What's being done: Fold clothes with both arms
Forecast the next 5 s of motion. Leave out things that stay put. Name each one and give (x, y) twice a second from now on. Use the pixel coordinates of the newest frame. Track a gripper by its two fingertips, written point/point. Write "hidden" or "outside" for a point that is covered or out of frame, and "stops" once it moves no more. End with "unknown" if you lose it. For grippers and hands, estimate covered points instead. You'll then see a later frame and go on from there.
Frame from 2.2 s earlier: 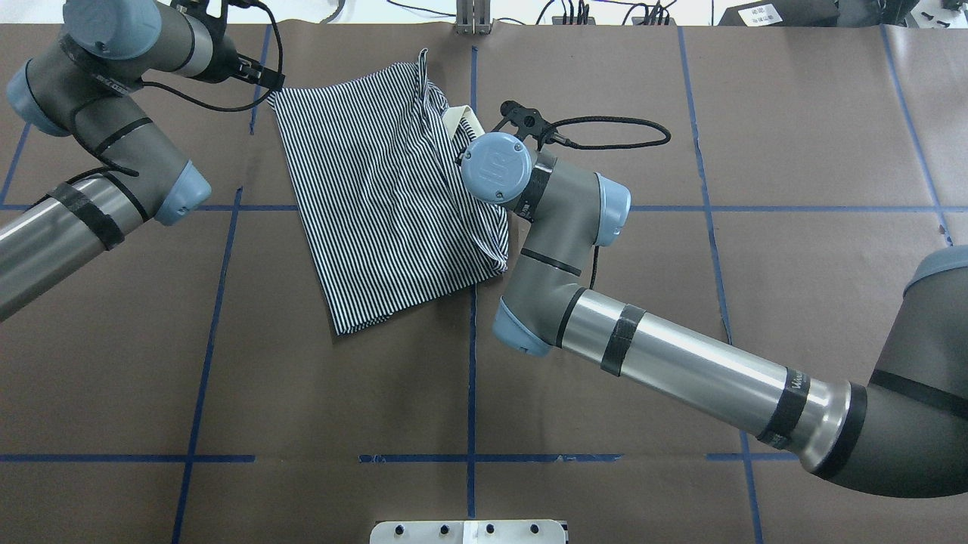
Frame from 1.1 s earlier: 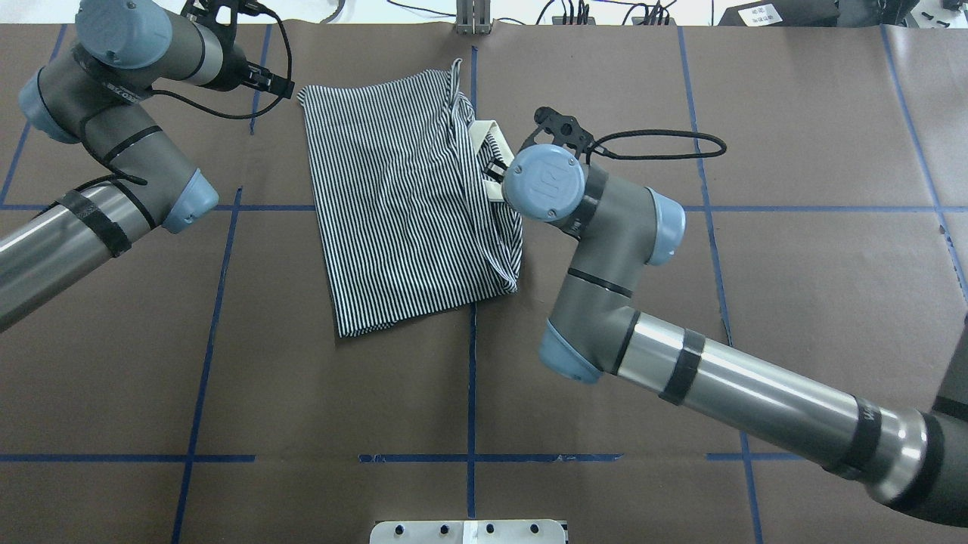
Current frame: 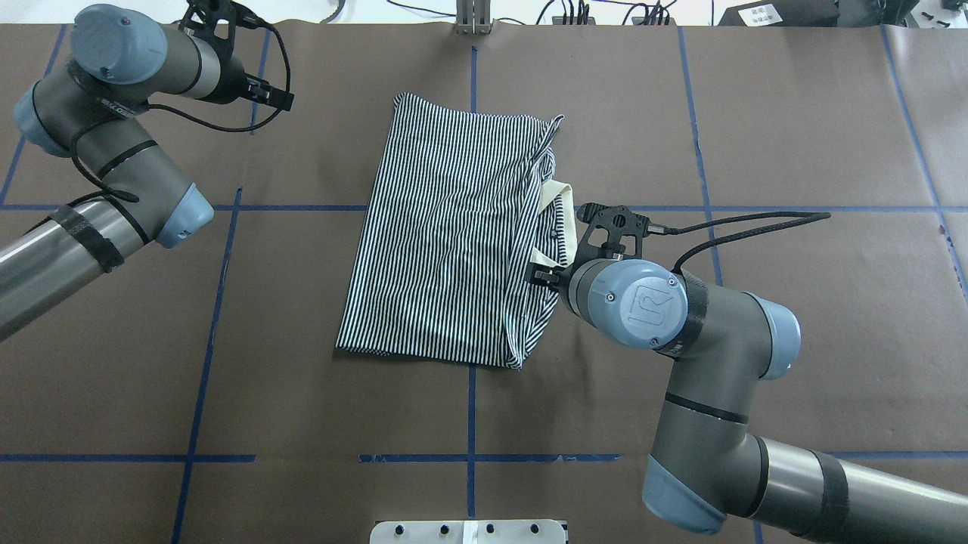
black-and-white striped shirt: (455, 234) (455, 234) (455, 234) (455, 234) (456, 235) (462, 238) (469, 242) (477, 253) stops
robot's left gripper: (241, 82)/(289, 102) (240, 84)/(288, 104) (239, 88)/(286, 108) (237, 90)/(284, 110) (240, 93)/(288, 113) (241, 93)/(289, 114) (242, 94)/(289, 115) (246, 94)/(293, 114) (254, 110)/(301, 129) (290, 206)/(338, 211) (339, 306)/(378, 293)
robot's right gripper: (544, 277)/(590, 288) (511, 331)/(568, 337) (507, 358)/(545, 358) (509, 359)/(536, 358) (525, 346)/(525, 346) (544, 344)/(545, 343) (570, 375)/(570, 375) (582, 391)/(596, 392) (582, 370)/(635, 371) (619, 348)/(673, 350) (631, 332)/(683, 336)

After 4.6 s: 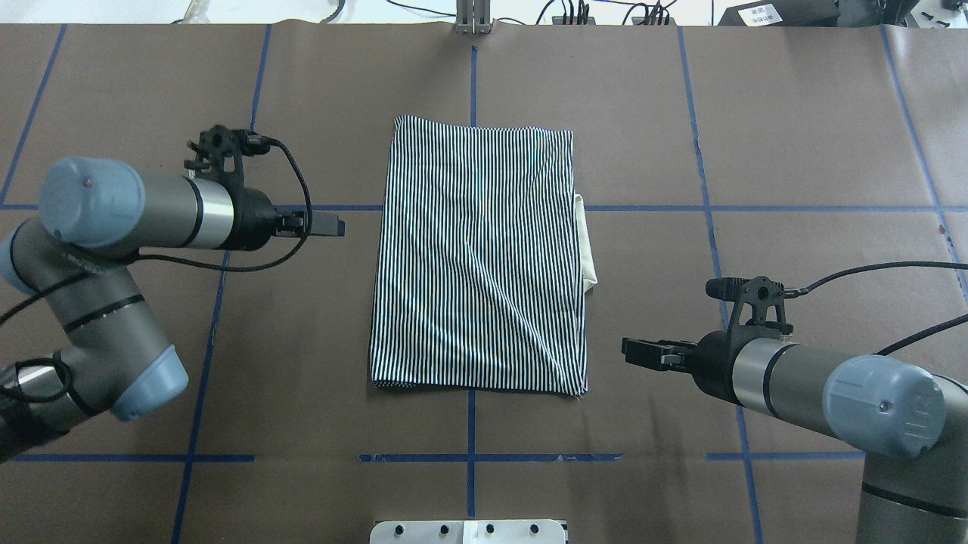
robot's left gripper: (295, 223)/(343, 225) (346, 316)/(382, 301) (365, 350)/(394, 336) (372, 372)/(402, 359) (381, 374)/(401, 364) (391, 369)/(392, 368) (398, 367)/(399, 367) stops
robot's right gripper: (623, 345)/(676, 348) (632, 330)/(684, 335) (633, 328)/(685, 333) (635, 328)/(686, 332) (635, 327)/(687, 332) (633, 325)/(684, 333) (573, 300)/(621, 330) (545, 313)/(584, 342) (527, 329)/(563, 356) (524, 349)/(560, 375) (525, 352)/(560, 378)

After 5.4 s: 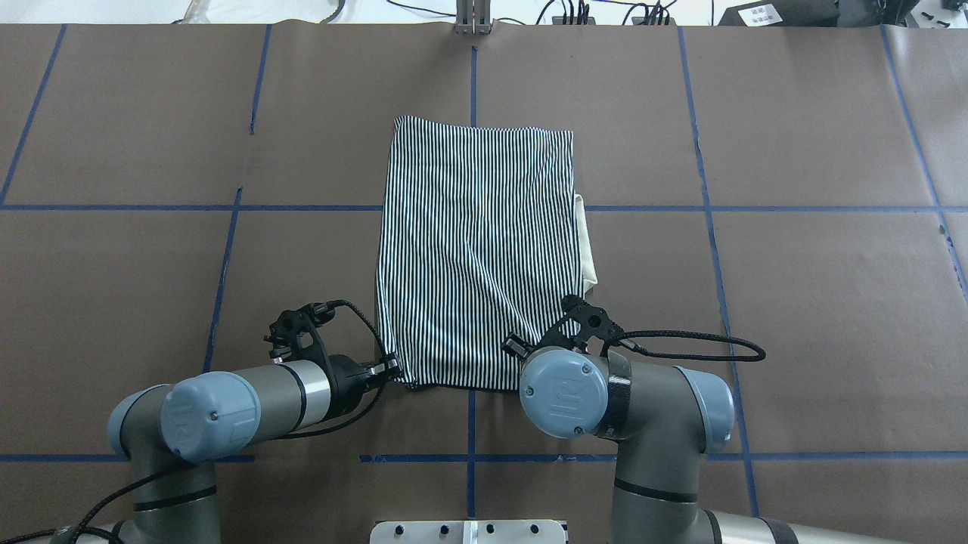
black-and-white striped shirt: (481, 258) (481, 258) (481, 258) (481, 258) (482, 258) (482, 275) (482, 312) (481, 305) (481, 290) stops
robot's left gripper: (400, 369)/(401, 368) (401, 369)/(402, 368) (401, 369)/(402, 368) (400, 369)/(401, 368) (401, 369)/(402, 368) (405, 370)/(406, 369) (387, 393)/(388, 393) (385, 331)/(386, 331) (368, 263)/(370, 262) (376, 226)/(378, 225) (379, 222)/(381, 222)
robot's right gripper: (527, 352)/(560, 377) (528, 353)/(559, 376) (528, 351)/(557, 376) (535, 356)/(548, 367) (542, 360)/(544, 362) (548, 356)/(550, 358) (566, 391)/(569, 393) (569, 373)/(572, 375) (563, 314)/(566, 316) (542, 271)/(544, 272) (542, 259)/(544, 261)

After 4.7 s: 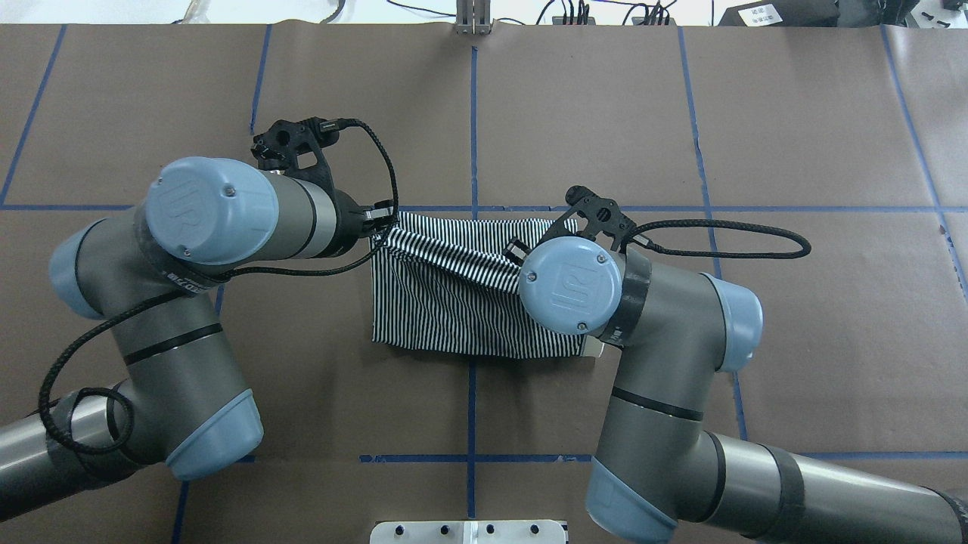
robot's left gripper: (380, 222)/(381, 221) (379, 223)/(380, 223) (384, 222)/(386, 222) (352, 203)/(395, 204) (326, 197)/(380, 202) (325, 198)/(379, 203) (325, 199)/(378, 203) (325, 203)/(378, 207) (347, 219)/(399, 225) (368, 247)/(420, 256) (378, 244)/(429, 252)
robot's right gripper: (539, 265)/(541, 266) (538, 254)/(540, 256) (534, 244)/(536, 245) (510, 233)/(537, 246) (475, 261)/(529, 278) (484, 276)/(538, 284) (496, 235)/(548, 243) (541, 165)/(593, 172) (552, 141)/(605, 148) stops

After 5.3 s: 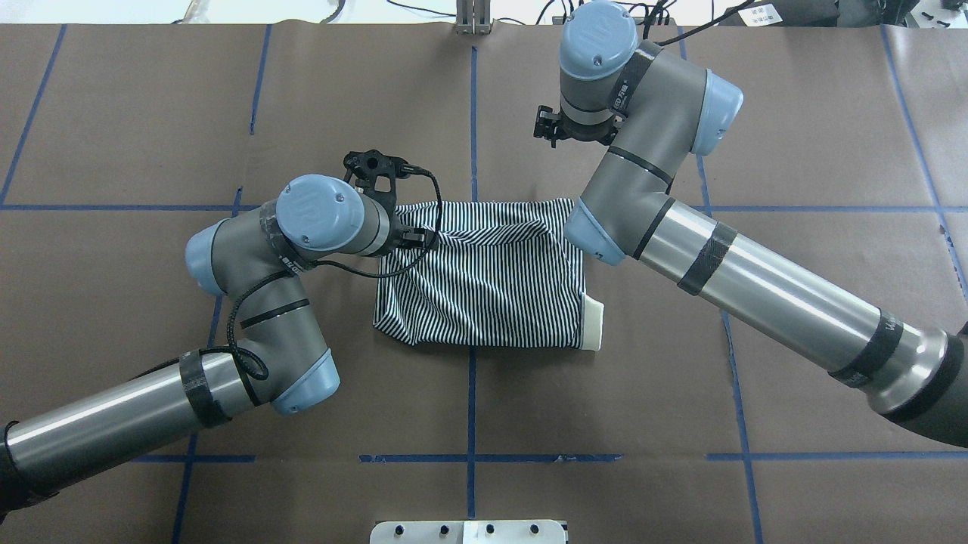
robot's left gripper: (371, 226)/(422, 233) (345, 189)/(395, 196) (338, 164)/(388, 173) (342, 241)/(393, 251) (355, 286)/(405, 297) (344, 285)/(394, 297) (328, 278)/(378, 296) (303, 275)/(352, 297) (240, 212)/(291, 241) (57, 132)/(104, 177) outside/(1, 193)
robot's right gripper: (557, 144)/(610, 151) (557, 147)/(609, 154) (549, 150)/(602, 157) (554, 154)/(608, 162) (557, 156)/(610, 163) (560, 158)/(613, 165) (565, 161)/(617, 167) (568, 163)/(621, 169) (621, 164)/(675, 167) (815, 181)/(874, 168) outside

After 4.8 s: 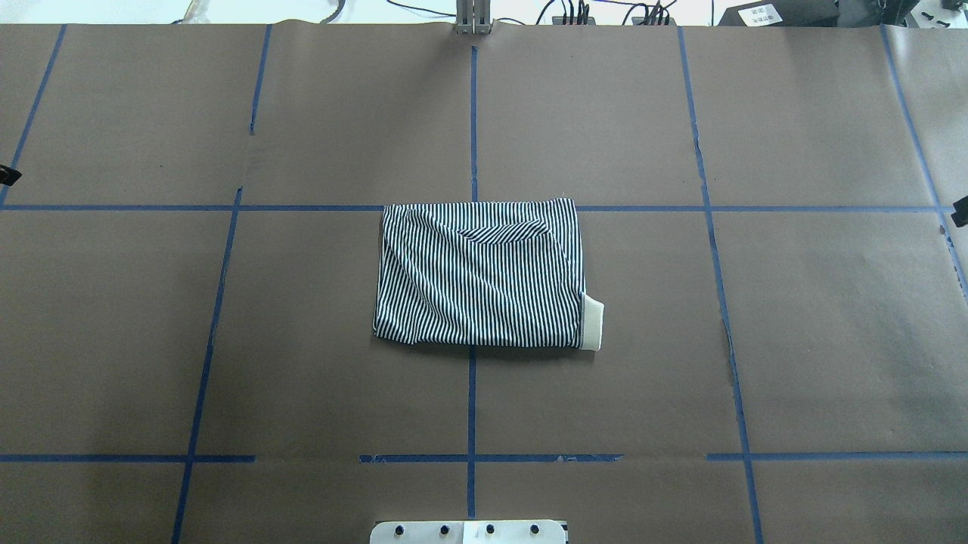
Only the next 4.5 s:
robot's left gripper: outside/(15, 180) outside outside outside outside outside stops
robot's right gripper: (952, 220)/outside outside outside outside outside stops

